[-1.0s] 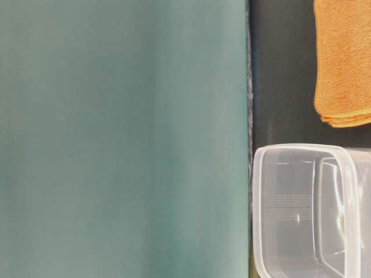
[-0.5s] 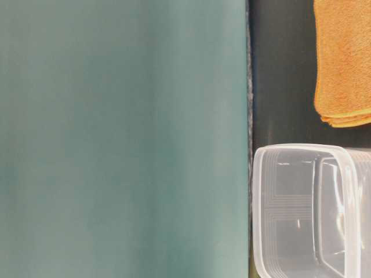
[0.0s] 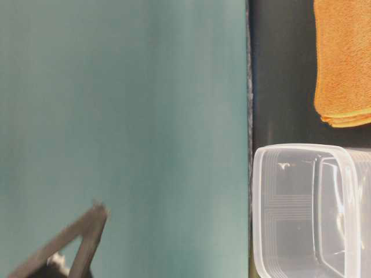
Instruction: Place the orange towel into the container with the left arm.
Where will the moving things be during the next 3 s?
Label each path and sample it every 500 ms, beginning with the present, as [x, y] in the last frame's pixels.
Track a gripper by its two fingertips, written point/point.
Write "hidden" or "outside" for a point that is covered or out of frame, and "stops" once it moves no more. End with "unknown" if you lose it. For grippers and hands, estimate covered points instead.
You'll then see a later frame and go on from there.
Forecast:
orange towel: [344, 61] [344, 61] [344, 61] [344, 61] [319, 61] [255, 63] [211, 152]
black robot gripper: [107, 211]/[97, 204] [192, 123]/[185, 113] [288, 69]/[285, 57] [339, 53]/[338, 42] [332, 44]/[332, 36] [234, 48]/[231, 41] [182, 158]/[179, 152]

